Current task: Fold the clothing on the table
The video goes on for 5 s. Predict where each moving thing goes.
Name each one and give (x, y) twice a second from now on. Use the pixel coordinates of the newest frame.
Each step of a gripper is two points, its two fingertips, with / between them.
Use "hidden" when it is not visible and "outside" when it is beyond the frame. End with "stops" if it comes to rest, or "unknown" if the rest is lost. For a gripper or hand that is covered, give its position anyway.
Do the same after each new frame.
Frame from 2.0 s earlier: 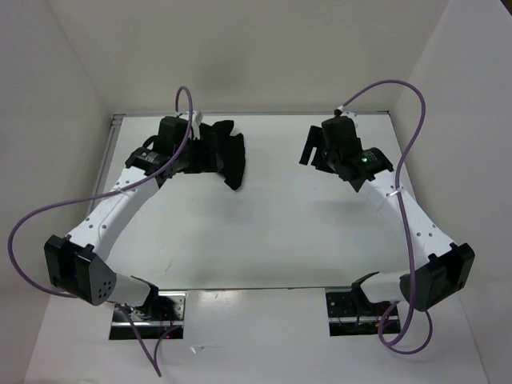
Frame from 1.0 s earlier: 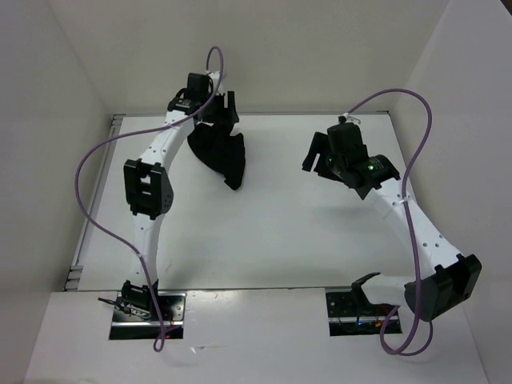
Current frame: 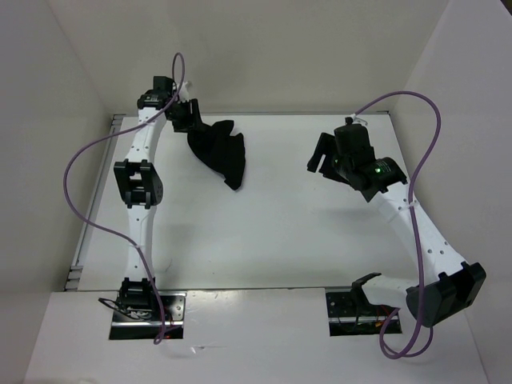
black garment: (220, 150) (213, 129) (207, 108) (227, 112) (271, 154) (260, 176) stops
robot's left gripper: (193, 132)/(205, 130) (199, 140)/(207, 138) (205, 114)/(205, 114) (230, 73)/(230, 73) (242, 87)/(244, 88) (227, 165)/(244, 162) (202, 158)/(217, 157) (197, 174)/(209, 170) (202, 154)/(203, 154) (186, 176)/(191, 175) (198, 183)/(201, 182)
robot's right gripper: (310, 163)/(332, 171) (310, 164)/(331, 172) (306, 163)/(327, 171) (297, 156)/(318, 162) (307, 151)/(328, 158) (305, 155)/(324, 162) (294, 194)/(304, 200) (284, 208)/(291, 213) (285, 185)/(295, 191) (292, 205)/(307, 211) (288, 206)/(302, 212)

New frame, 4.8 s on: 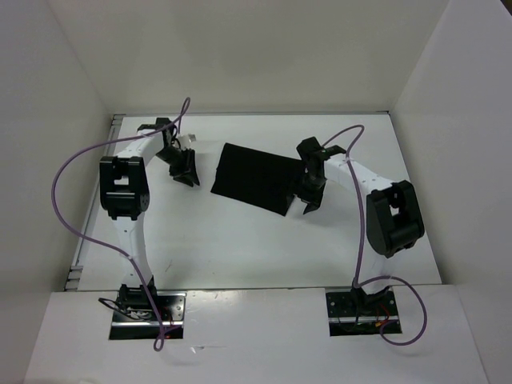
robot's left gripper: (194, 186)/(199, 184) (190, 167)/(190, 167) (177, 159)/(177, 159) (188, 170)/(188, 170) (181, 180)/(193, 172) (201, 173)/(217, 167) (207, 171)/(222, 163) (208, 187)/(224, 179) (201, 210)/(225, 205) (177, 190)/(204, 184) (178, 183)/(201, 179)
robot's right gripper: (289, 207)/(303, 213) (296, 178)/(309, 183) (309, 140)/(321, 144) (322, 175)/(331, 177) (327, 187)/(340, 191) (295, 182)/(307, 187) (275, 197)/(286, 203) (275, 199)/(285, 205) (280, 199)/(291, 205) (283, 195)/(294, 200) (284, 191)/(295, 195)

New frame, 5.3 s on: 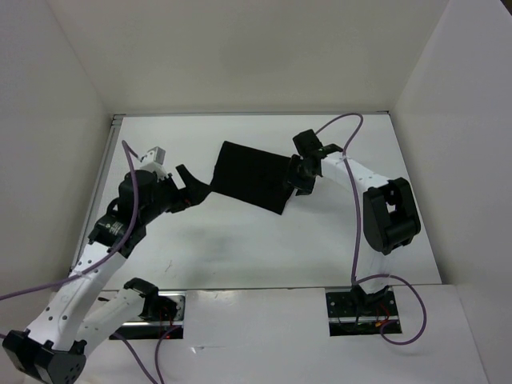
black garment: (255, 177) (255, 177) (255, 177) (255, 177) (255, 177) (255, 177) (253, 177) (256, 174) (254, 195) (251, 224) (260, 209)
robot's left gripper: (189, 193)/(210, 186) (193, 186)/(212, 179) (194, 188)/(214, 184) (195, 181)/(207, 179) (205, 179)/(215, 178) (212, 183)/(215, 182) (216, 186)/(216, 186) (212, 159)/(212, 159) (204, 155)/(204, 155) (206, 177)/(206, 177) (219, 169)/(219, 169)
robot's right gripper: (284, 189)/(296, 194) (285, 188)/(296, 193) (285, 196)/(297, 201) (282, 206)/(293, 211) (279, 203)/(290, 209) (277, 199)/(287, 205) (281, 202)/(281, 202) (283, 160)/(283, 160) (296, 163)/(296, 163) (292, 194)/(292, 194) (294, 168)/(294, 168)

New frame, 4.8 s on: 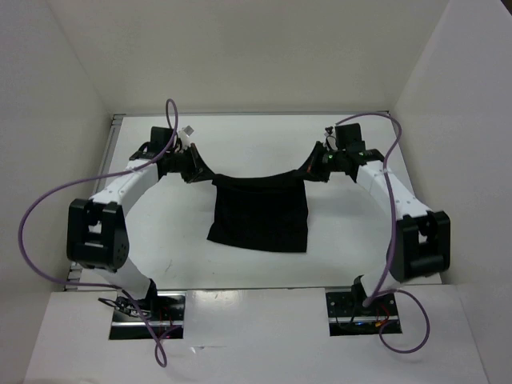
black garment: (259, 212) (262, 204) (265, 200) (266, 207) (269, 215) stops
robot's left gripper: (216, 176)/(216, 176) (224, 166)/(224, 166) (221, 167)/(221, 167) (221, 189)/(221, 189) (229, 231)/(229, 231) (232, 213)/(238, 209) (221, 196)/(228, 193) (219, 198)/(225, 195) (223, 210)/(229, 206) (227, 205)/(231, 202) (230, 201)/(230, 201)
robot's right gripper: (294, 176)/(294, 176) (296, 168)/(296, 168) (302, 165)/(302, 165) (306, 199)/(306, 199) (312, 215)/(312, 215) (315, 199)/(321, 203) (316, 194)/(323, 198) stops

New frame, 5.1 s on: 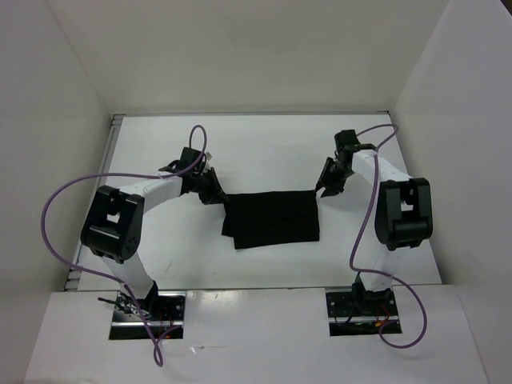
black garment: (270, 218) (270, 218) (270, 218) (269, 211) (268, 202) (266, 199) (264, 182) (267, 179) (268, 178) (267, 177) (265, 175)
robot's left gripper: (230, 201)/(230, 201) (230, 201)/(230, 201) (230, 201)/(230, 201) (231, 191)/(231, 191) (230, 181)/(230, 181) (225, 177)/(225, 177) (227, 152)/(227, 152) (231, 140)/(232, 131) (217, 167)/(222, 158) (231, 182)/(237, 175) (232, 162)/(237, 154)
robot's right gripper: (316, 192)/(321, 195) (313, 199)/(318, 202) (310, 201)/(310, 201) (311, 188)/(311, 188) (310, 188)/(310, 188) (309, 187)/(309, 187) (311, 181)/(311, 181) (314, 161)/(316, 164) (316, 181)/(324, 187) (303, 195)/(312, 200) (302, 188)/(312, 193)

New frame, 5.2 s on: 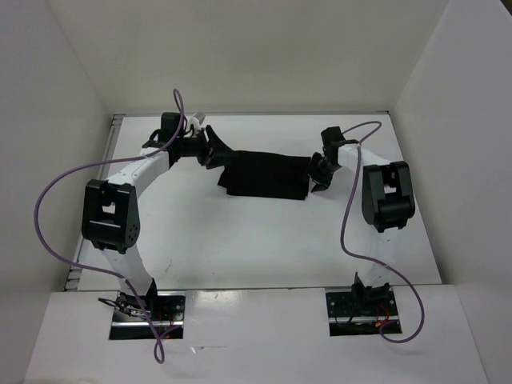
black garment: (265, 174) (265, 174) (265, 174) (266, 177) (267, 180) (268, 183) (265, 185) (261, 187) (258, 187) stops
robot's left gripper: (232, 162)/(237, 154) (240, 168)/(245, 161) (243, 169)/(248, 162) (259, 172)/(260, 171) (271, 179)/(271, 179) (269, 186)/(269, 186) (277, 195)/(277, 195) (274, 200)/(274, 200) (264, 199)/(264, 199) (237, 174)/(237, 174) (231, 181)/(231, 181)
robot's right gripper: (302, 185)/(311, 190) (302, 175)/(311, 180) (302, 179)/(303, 180) (303, 189)/(303, 189) (303, 197)/(303, 197) (304, 196)/(304, 196) (294, 183)/(294, 183) (265, 174)/(265, 174) (259, 179)/(259, 179) (260, 183)/(260, 183) (255, 177)/(255, 177)

